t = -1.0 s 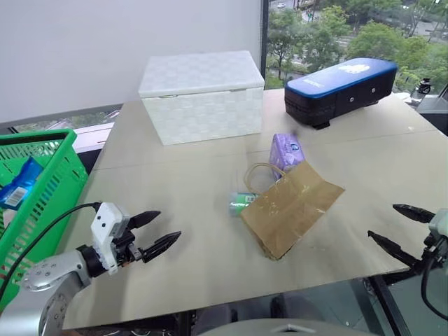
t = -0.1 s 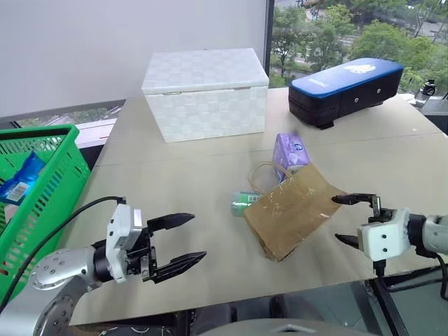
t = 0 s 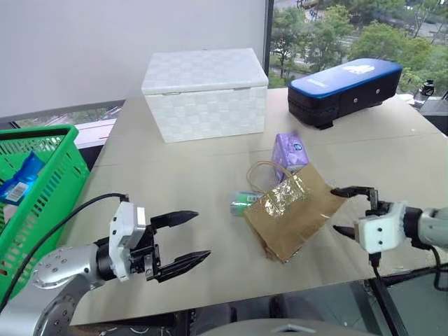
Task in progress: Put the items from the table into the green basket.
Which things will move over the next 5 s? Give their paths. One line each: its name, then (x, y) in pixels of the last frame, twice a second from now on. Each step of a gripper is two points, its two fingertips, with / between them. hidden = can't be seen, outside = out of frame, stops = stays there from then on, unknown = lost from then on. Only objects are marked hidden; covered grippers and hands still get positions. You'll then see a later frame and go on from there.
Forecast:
brown paper bag: (293, 211) (304, 206) (353, 203) (359, 200) (343, 192) (348, 197) (385, 221) (392, 225) (390, 221) (382, 214) (379, 213)
green cylindrical pack: (262, 204) (265, 205) (260, 206) (250, 201) (231, 193) (151, 155) (35, 141) (34, 189) (20, 201) (10, 216) (9, 217)
purple tissue pack: (290, 158) (298, 158) (287, 158) (280, 157) (265, 156) (274, 157) (312, 163) (317, 165) (309, 163) (302, 162) (300, 162)
left gripper: (199, 213)/(211, 252) (206, 209)/(217, 247) (218, 195)/(229, 231) (223, 187)/(234, 216) (220, 181)/(230, 200) (146, 146)/(162, 153) (13, 117)/(33, 118) (73, 134)/(90, 143) (195, 148)/(218, 168) (226, 156)/(246, 183) (221, 164)/(241, 185)
right gripper: (330, 191)/(333, 226) (335, 199)/(341, 214) (368, 203)/(372, 212) (363, 197)/(362, 221) (335, 183)/(326, 219) (294, 154)/(280, 194) (256, 139)/(246, 180) (282, 138)/(268, 173) (323, 140)/(305, 161) (315, 149)/(304, 158) (303, 151)/(299, 156)

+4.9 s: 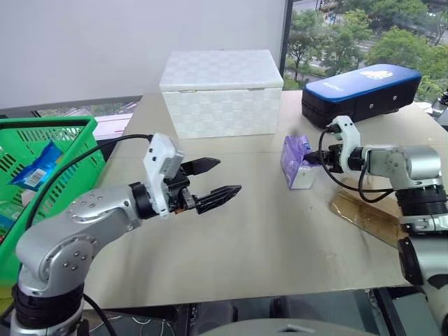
brown paper bag: (379, 213) (379, 213) (378, 212) (379, 212) (379, 211) (380, 210) (381, 210) (385, 216) (392, 224) (398, 231) (396, 231)
green cylindrical pack: (8, 217) (10, 216) (8, 218) (8, 218) (8, 218) (8, 217) (9, 216) hidden (33, 192) hidden (20, 200)
purple tissue pack: (300, 162) (302, 162) (300, 162) (294, 148) (289, 134) (261, 134) (239, 135) (126, 101) (22, 110) hidden (29, 190)
left gripper: (221, 161)/(242, 187) (224, 175)/(241, 179) (222, 181)/(240, 191) (221, 179)/(239, 185) (220, 176)/(237, 179) (224, 153)/(241, 153) (226, 137)/(241, 136) (120, 105)/(135, 104) outside (105, 102)/(141, 109) (163, 131)/(191, 146)
right gripper: (307, 153)/(303, 158) (290, 145)/(281, 148) (308, 141)/(289, 160) (300, 140)/(285, 152) (291, 138)/(281, 144) (266, 145)/(257, 150) (254, 145)/(238, 162) (269, 140)/(255, 174) (270, 132)/(261, 177) (287, 138)/(274, 177) (319, 155)/(302, 183)

